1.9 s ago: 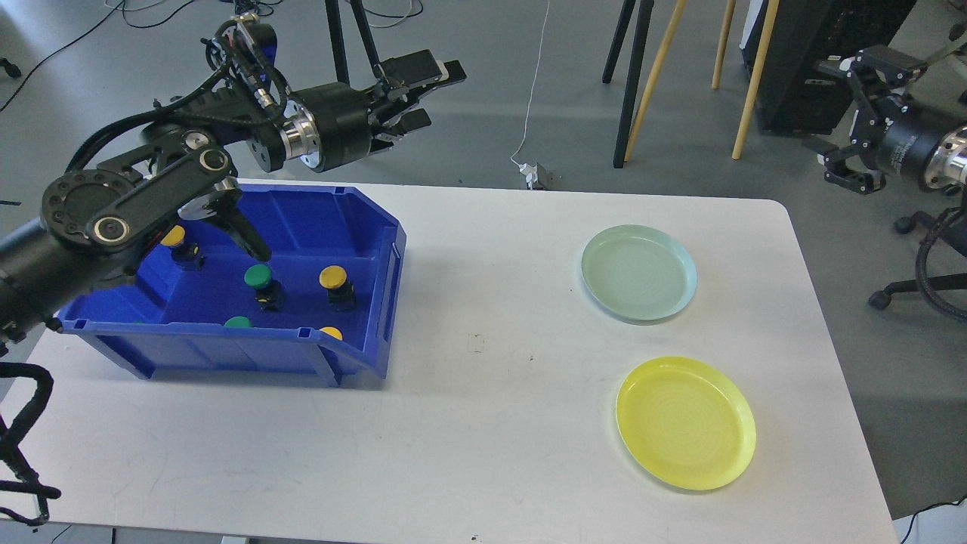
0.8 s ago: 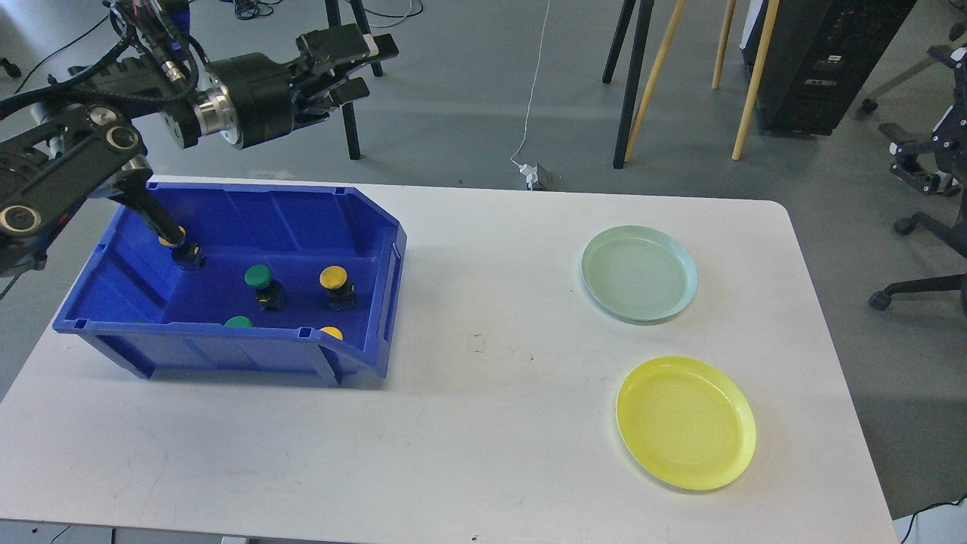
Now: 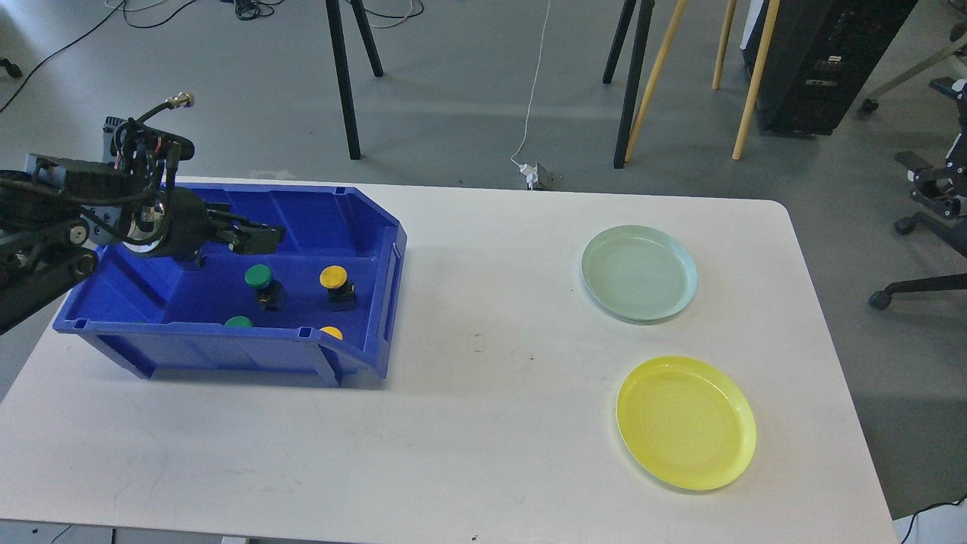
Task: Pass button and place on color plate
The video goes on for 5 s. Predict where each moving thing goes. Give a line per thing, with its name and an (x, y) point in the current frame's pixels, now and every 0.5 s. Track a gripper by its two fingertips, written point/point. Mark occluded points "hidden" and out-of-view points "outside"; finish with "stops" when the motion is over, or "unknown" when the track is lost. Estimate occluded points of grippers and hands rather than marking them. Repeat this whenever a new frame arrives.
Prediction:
green push button: (264, 287) (264, 287) (264, 287) (264, 287) (268, 287) (247, 255) (344, 68) (471, 5) hidden hidden hidden
robot's left gripper: (271, 235)/(220, 216) (272, 281)/(222, 265) (283, 285)/(234, 272) (271, 282)/(228, 270) (259, 285)/(244, 281) (239, 259)/(223, 254) (314, 33)/(301, 39) outside outside outside outside
robot's right gripper: (938, 84)/(904, 151) (932, 88)/(901, 155) (927, 96)/(898, 163) (926, 98)/(898, 164) (924, 97)/(896, 163) (897, 92)/(870, 157) (837, 13)/(797, 84) outside/(638, 49) outside/(599, 16) outside outside

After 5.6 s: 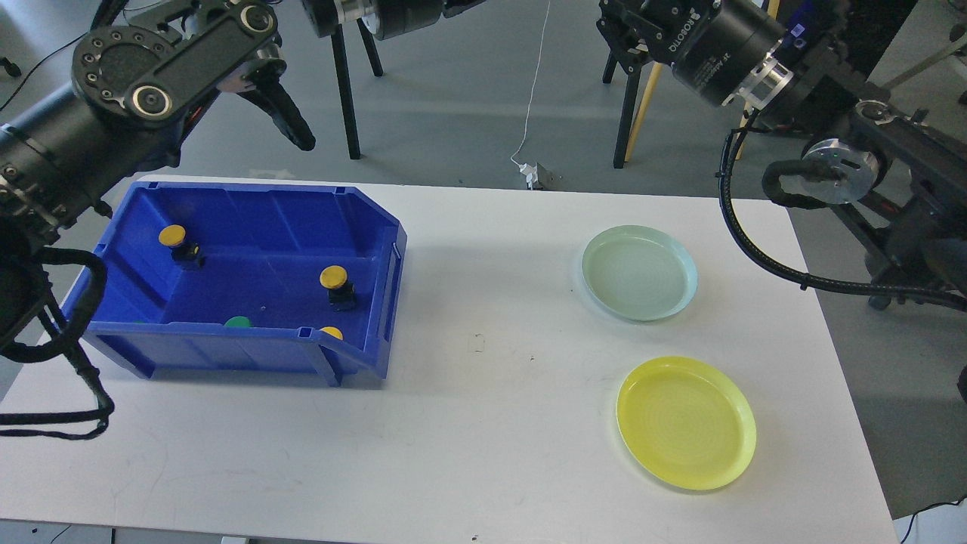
green push button: hidden hidden (648, 124) (653, 252) (633, 245) stops
robot's left gripper: outside outside outside outside outside (277, 50)/(236, 70) (305, 216)/(255, 192) (346, 271)/(301, 245) (349, 285)/(303, 264) (349, 308)/(310, 289) (351, 292)/(311, 274)
robot's right gripper: outside outside (660, 107)/(658, 125) (664, 238)/(668, 260) (660, 230)/(668, 268) (771, 125)/(758, 177) (848, 38)/(828, 100) (874, 126)/(861, 181) (862, 186)/(854, 238) stops

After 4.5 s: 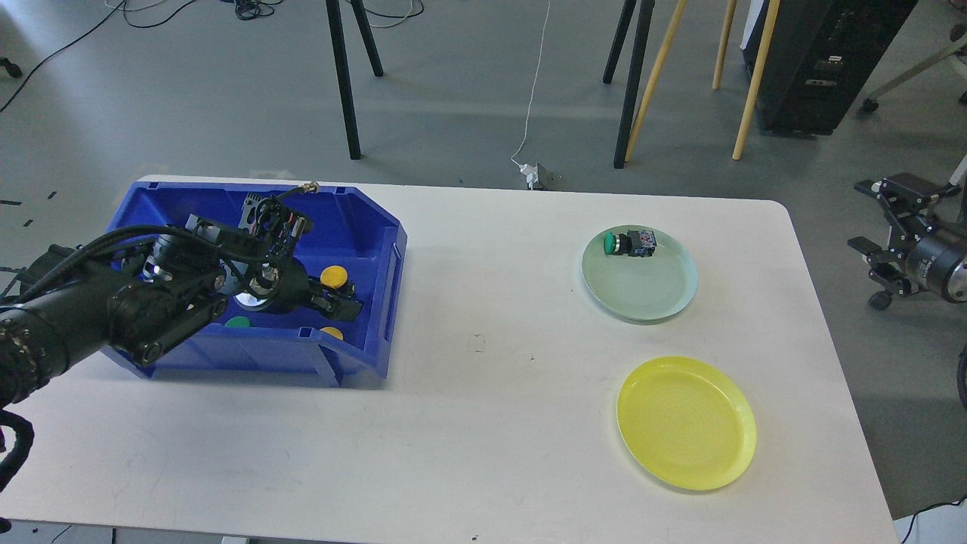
yellow push button: (338, 287) (338, 287) (338, 287) (367, 238) (420, 144) (474, 51) (492, 18) (582, 7) (574, 3) (582, 0) hidden
robot's left gripper: (349, 308)/(310, 289) (351, 292)/(311, 274) (343, 282)/(328, 275) (303, 263)/(288, 256) (318, 111)/(303, 112) (450, 7)/(439, 19) outside/(461, 12) outside outside outside outside
robot's right gripper: (861, 186)/(854, 238) (860, 185)/(852, 237) (861, 185)/(853, 237) (858, 179)/(850, 231) (816, 133)/(805, 186) (716, 29)/(700, 91) outside/(643, 58) outside/(590, 48) outside/(561, 33) outside/(553, 19) outside

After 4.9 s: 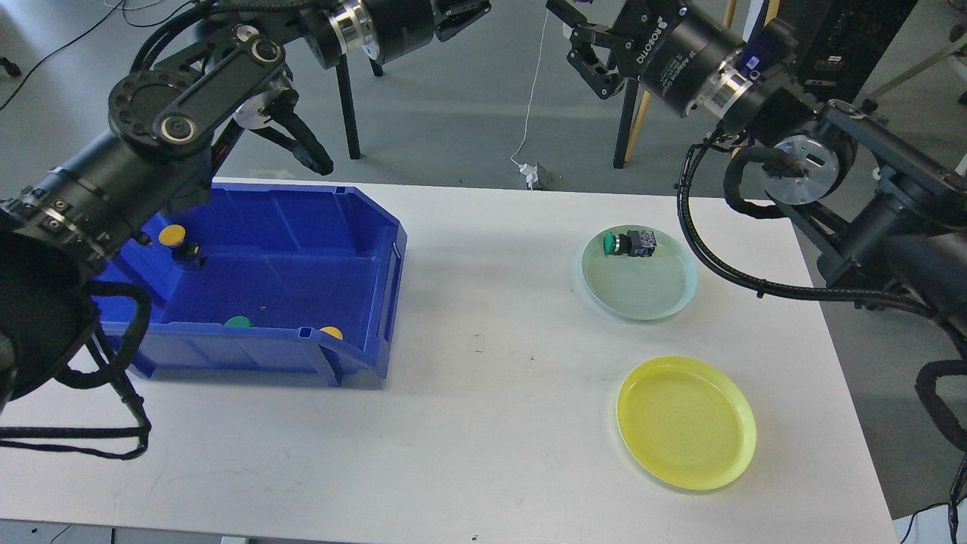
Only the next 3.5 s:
yellow push button: hidden hidden hidden (700, 53) (700, 232) (703, 403) (705, 410) (706, 413)
robot's left gripper: outside outside outside/(509, 2) outside/(396, 4) outside outside outside outside
robot's right gripper: outside outside outside (702, 4)/(693, 25) (692, 293)/(692, 309) (702, 382)/(707, 405) (715, 360)/(725, 417) (823, 140)/(798, 204)

